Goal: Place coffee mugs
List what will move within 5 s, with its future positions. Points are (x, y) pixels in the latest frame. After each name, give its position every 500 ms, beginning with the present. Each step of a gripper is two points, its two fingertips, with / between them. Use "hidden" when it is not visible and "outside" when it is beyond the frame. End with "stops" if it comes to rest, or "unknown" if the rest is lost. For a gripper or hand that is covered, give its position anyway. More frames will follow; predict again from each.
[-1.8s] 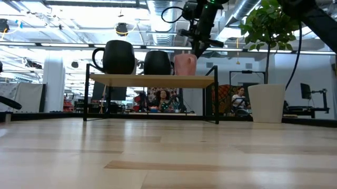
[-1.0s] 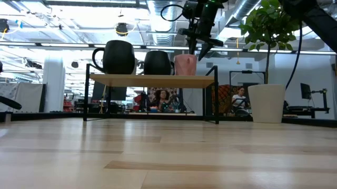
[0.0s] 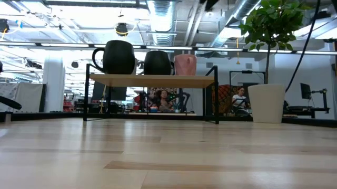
blue and white floral mug: hidden hidden hidden hidden hidden hidden hidden hidden (159, 40) (164, 51) (165, 54)
robot's right gripper: (202, 6)/(207, 11) (230, 13)/(235, 20) outside/(232, 8) outside/(257, 4) outside outside outside (221, 11)/(221, 13) (173, 30)/(174, 31) (176, 49)/(177, 49) (177, 49)/(178, 49)

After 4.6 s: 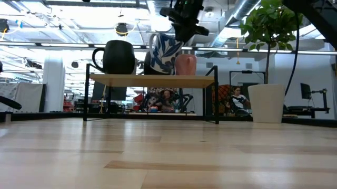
robot's left gripper: outside outside (148, 16)/(150, 9) (148, 16)/(150, 9) (148, 17)/(150, 9) (147, 19)/(149, 11) (153, 30)/(156, 26) (161, 31)/(163, 30) (159, 36)/(159, 36) (159, 37)/(159, 37) (156, 30)/(156, 30)
robot's right gripper: (178, 49)/(179, 49) (177, 49)/(178, 50) (177, 50)/(178, 50) (175, 49)/(177, 50) (172, 57)/(174, 58) (173, 52)/(175, 53) (173, 52)/(175, 53) (172, 52)/(174, 53) (171, 52)/(174, 53) (168, 49)/(175, 53) (165, 45)/(173, 50)

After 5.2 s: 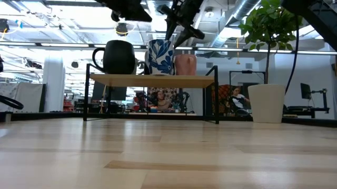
robot's left gripper: (152, 21)/(152, 21) outside outside outside outside outside outside outside outside outside (192, 11)/(192, 11)
robot's right gripper: (166, 44)/(174, 49) (181, 27)/(187, 32) (182, 52)/(183, 53) (168, 62)/(168, 62) (161, 60)/(162, 60) (183, 45)/(184, 46) (229, 25)/(231, 27) (235, 37)/(237, 38) (238, 44)/(239, 44) (263, 26)/(263, 27) (254, 20)/(255, 22)

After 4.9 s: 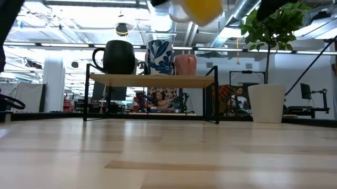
yellow mug with white handle: (199, 6) (190, 33) (191, 33) (193, 29) (194, 29) (192, 31) (192, 39) (193, 52) (191, 54) (189, 56) (188, 57)
robot's left gripper: (185, 4)/(185, 3) (184, 34)/(184, 34) (185, 34)/(185, 34) (187, 32)/(187, 32) (188, 32)/(188, 32) (187, 32)/(187, 32) (183, 40)/(183, 40) (186, 51)/(186, 51) (181, 55)/(181, 55) stops
robot's right gripper: (257, 21)/(258, 22) (241, 20)/(243, 22) (231, 20)/(233, 22) (229, 20)/(231, 22) (229, 20)/(231, 22) (229, 22)/(231, 24) (232, 30)/(233, 31) (229, 35)/(230, 36) (223, 39)/(223, 39) (227, 43)/(227, 43) (236, 50)/(236, 50)

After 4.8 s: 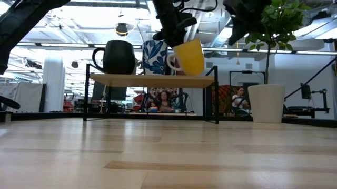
robot's left gripper: (181, 55)/(181, 55) (181, 55)/(181, 55) (181, 55)/(181, 55) (182, 55)/(182, 55) (184, 54)/(185, 54) (185, 53)/(187, 53) (186, 52)/(190, 51) (186, 43)/(191, 41) (181, 12)/(185, 8) outside outside
robot's right gripper: (228, 44)/(228, 44) (234, 40)/(234, 40) (211, 31)/(211, 31) (195, 37)/(195, 37) (196, 39)/(196, 39) (197, 42)/(197, 42) (198, 42)/(198, 42) (197, 41)/(197, 41) (202, 29)/(202, 30) (211, 13)/(211, 13) (212, 6)/(212, 7)

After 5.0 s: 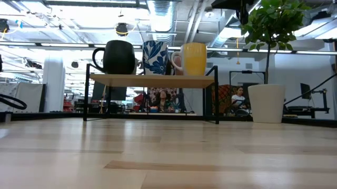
robot's left gripper: outside outside outside outside outside outside outside (87, 18)/(87, 18) (81, 50)/(81, 50) stops
robot's right gripper: (212, 6)/(212, 7) (212, 6)/(212, 6) outside outside outside outside outside outside outside outside outside

